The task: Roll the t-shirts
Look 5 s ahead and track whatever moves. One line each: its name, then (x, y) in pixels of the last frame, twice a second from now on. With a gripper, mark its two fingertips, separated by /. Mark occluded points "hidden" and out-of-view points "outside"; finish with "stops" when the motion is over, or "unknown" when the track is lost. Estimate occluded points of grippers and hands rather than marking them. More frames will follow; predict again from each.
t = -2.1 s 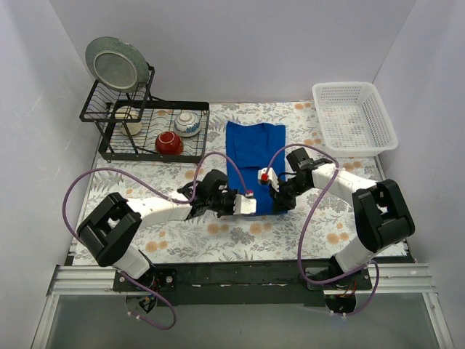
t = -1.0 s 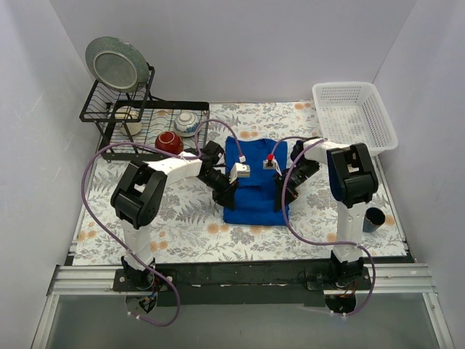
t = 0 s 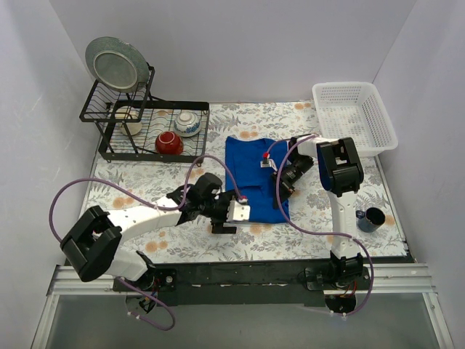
blue t-shirt: (256, 180) (256, 180) (257, 178) (257, 176) (257, 175) (256, 175) (255, 175) (257, 178) (263, 187) (262, 195) (262, 193)
robot's left gripper: (238, 206)/(235, 230) (242, 210)/(240, 224) (242, 216)/(242, 219) (247, 210)/(247, 212) (248, 209)/(248, 210) (245, 209)/(245, 211) (239, 198)/(241, 217) (240, 211)/(240, 216) (239, 213)/(239, 215) (242, 215)/(242, 217) (241, 207)/(242, 211)
robot's right gripper: (274, 207)/(274, 207) (273, 207)/(273, 207) (282, 189)/(283, 185) (288, 222)/(288, 204) (279, 218)/(279, 199) (278, 206)/(278, 201) (275, 206)/(275, 206) (275, 210)/(275, 210) (277, 222)/(277, 222) (282, 225)/(282, 225) (281, 219)/(281, 219)

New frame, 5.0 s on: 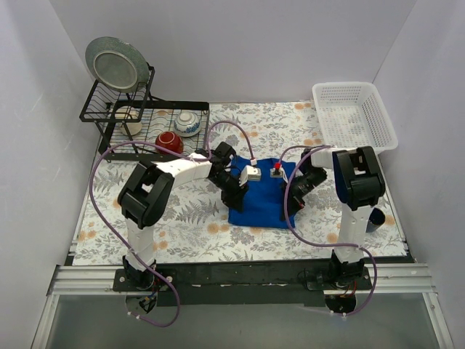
blue t-shirt: (262, 193) (262, 191) (262, 188) (263, 187) (262, 186) (260, 187) (258, 187) (256, 186) (253, 188) (252, 200) (249, 201)
robot's left gripper: (242, 208)/(242, 212) (244, 181)/(245, 203) (244, 205)/(240, 228) (247, 209)/(245, 219) (250, 212)/(250, 214) (250, 212)/(250, 214) (250, 209)/(250, 211) (240, 194)/(242, 212) (237, 207)/(237, 211) (232, 212)/(232, 214) (228, 210)/(228, 212)
robot's right gripper: (281, 219)/(281, 219) (280, 216)/(280, 216) (279, 213)/(279, 213) (279, 212)/(279, 212) (286, 195)/(289, 187) (286, 219)/(289, 195) (280, 219)/(280, 198) (274, 202)/(274, 201) (272, 206)/(272, 204) (273, 218)/(272, 217) (268, 219)/(267, 218)

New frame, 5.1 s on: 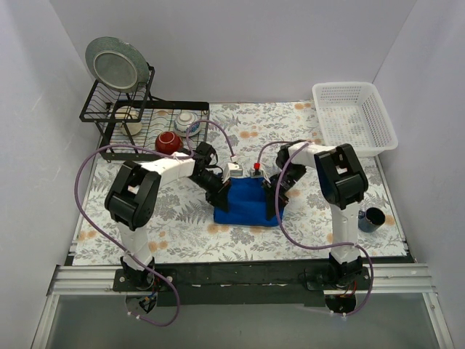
robot's left gripper: (227, 210)/(227, 211) (220, 186)/(224, 200) (226, 199)/(224, 219) (230, 205)/(228, 217) (234, 205)/(234, 209) (235, 209)/(235, 212) (230, 207)/(230, 210) (226, 206)/(227, 207) (220, 205)/(221, 206) (209, 184)/(214, 192) (222, 202)/(221, 221)
robot's right gripper: (267, 218)/(266, 218) (266, 216)/(266, 216) (266, 214)/(266, 215) (266, 213)/(266, 214) (278, 196)/(281, 184) (272, 216)/(271, 193) (267, 204)/(267, 200) (270, 209)/(269, 206) (264, 207)/(263, 205) (260, 206)/(260, 205) (259, 207)/(259, 206)

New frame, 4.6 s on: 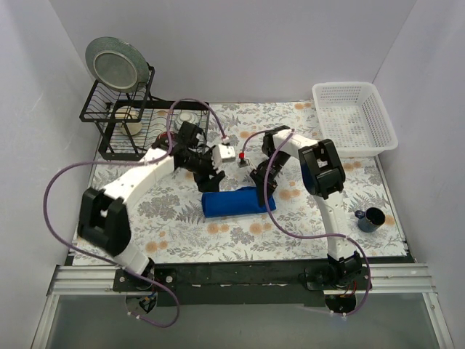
blue t-shirt: (239, 202) (240, 203) (243, 202) (248, 207) (248, 209) (246, 210) (241, 211) (237, 208) (237, 206) (255, 168) (321, 106)
robot's left gripper: (216, 176)/(219, 191) (221, 206)/(220, 225) (228, 208)/(228, 210) (236, 214)/(237, 216) (232, 212)/(232, 213) (230, 211)/(230, 212) (227, 210)/(228, 211) (225, 210)/(225, 211) (219, 192)/(223, 197) (194, 138)/(210, 155) (187, 136)/(206, 152)
robot's right gripper: (260, 206)/(260, 205) (259, 208)/(259, 208) (262, 208)/(264, 206) (281, 196)/(284, 176) (272, 219)/(270, 196) (256, 220)/(250, 198) (247, 222)/(241, 201) (237, 211)/(235, 205) (237, 214)/(236, 207) (255, 172)/(257, 165) (326, 103)/(334, 99)

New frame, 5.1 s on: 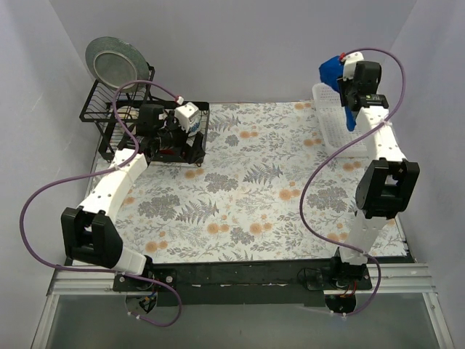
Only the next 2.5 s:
blue t-shirt: (341, 90) (338, 103) (334, 116) (329, 117) (324, 122) (323, 122)
white plastic basket: (354, 118) (354, 118) (354, 118) (352, 117) (339, 119) (339, 119)
robot's left gripper: (187, 138)/(206, 153) (186, 148)/(204, 161) (186, 150)/(205, 163) (186, 151)/(205, 163) (188, 149)/(206, 162) (188, 137)/(207, 152)
robot's right gripper: (345, 96)/(354, 94) (346, 106)/(354, 104) (340, 119)/(347, 117) (330, 121)/(337, 120) (320, 116)/(342, 114) (311, 126)/(334, 122)

